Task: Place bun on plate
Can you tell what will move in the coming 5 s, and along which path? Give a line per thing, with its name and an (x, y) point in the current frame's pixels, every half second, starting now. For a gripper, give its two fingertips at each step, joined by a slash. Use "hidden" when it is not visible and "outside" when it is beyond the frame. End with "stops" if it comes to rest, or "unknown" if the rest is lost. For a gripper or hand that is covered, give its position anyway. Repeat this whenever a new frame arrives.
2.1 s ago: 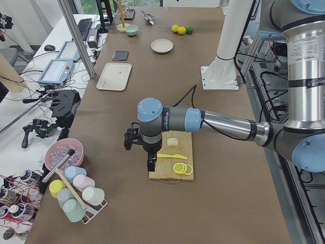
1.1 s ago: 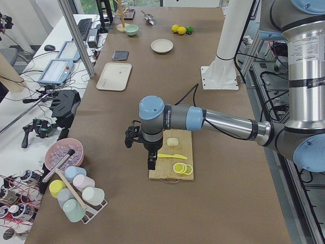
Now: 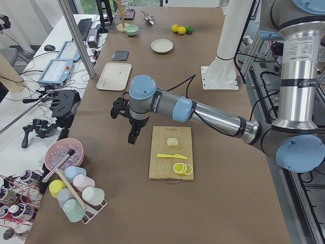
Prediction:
round cream plate: (162, 46) (162, 46) (162, 46) (162, 46) (162, 46) (162, 50) (161, 56) (160, 63) (162, 71) (165, 79) (165, 79)
robot's left gripper: (133, 142)/(140, 126) (137, 142)/(145, 126) (137, 142)/(145, 126) (137, 142)/(145, 126) (137, 142)/(145, 126) (137, 142)/(145, 126) (137, 142)/(145, 126) (138, 143)/(146, 127) (138, 143)/(146, 127) (138, 144)/(146, 128) (139, 140)/(145, 124)
robot's right gripper: (166, 4)/(165, 2) (164, 18)/(163, 14) (165, 33)/(166, 30) (168, 42)/(169, 39) (168, 44)/(169, 41) (168, 43)/(168, 43) (165, 45)/(165, 45) (164, 59)/(164, 59) (168, 69)/(168, 69) (168, 70)/(169, 68) (162, 58)/(166, 54)

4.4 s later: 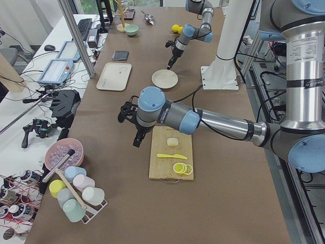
pale bun: (173, 142) (173, 142) (173, 142) (173, 142) (173, 142) (173, 142) (173, 142) (172, 140) (167, 126) (159, 102) (160, 92)
robot's left gripper: (138, 144)/(146, 128) (138, 142)/(145, 126) (147, 138)/(151, 123) (156, 141)/(158, 127) (162, 145)/(163, 132) (170, 150)/(171, 137) (172, 150)/(173, 138) (173, 147)/(173, 141) (172, 134)/(172, 130) (160, 109)/(161, 105) (161, 84)/(161, 80)
robot's right gripper: (168, 71)/(169, 70) (164, 61)/(168, 57) (156, 42)/(159, 38) (155, 22)/(156, 18) (158, 9)/(158, 5) (161, 6)/(160, 2) (161, 6)/(160, 2) stops

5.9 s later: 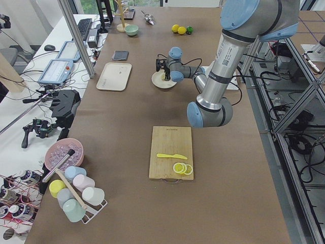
robot's left gripper: (166, 81)/(166, 74) (163, 83)/(162, 73) (155, 91)/(156, 82) (139, 115)/(144, 105) (137, 153)/(144, 139) (151, 176)/(155, 159) (156, 183)/(159, 164) (154, 184)/(157, 165) (153, 182)/(157, 164) (156, 183)/(159, 164) (156, 183)/(159, 164)
robot's right gripper: (166, 4)/outside (166, 4)/(166, 0) (166, 4)/(166, 0) (167, 4)/(166, 0) (168, 5)/(168, 1) (170, 6)/(169, 2) (171, 7)/(171, 3) (172, 7)/(173, 2) (172, 5)/(174, 0) stops

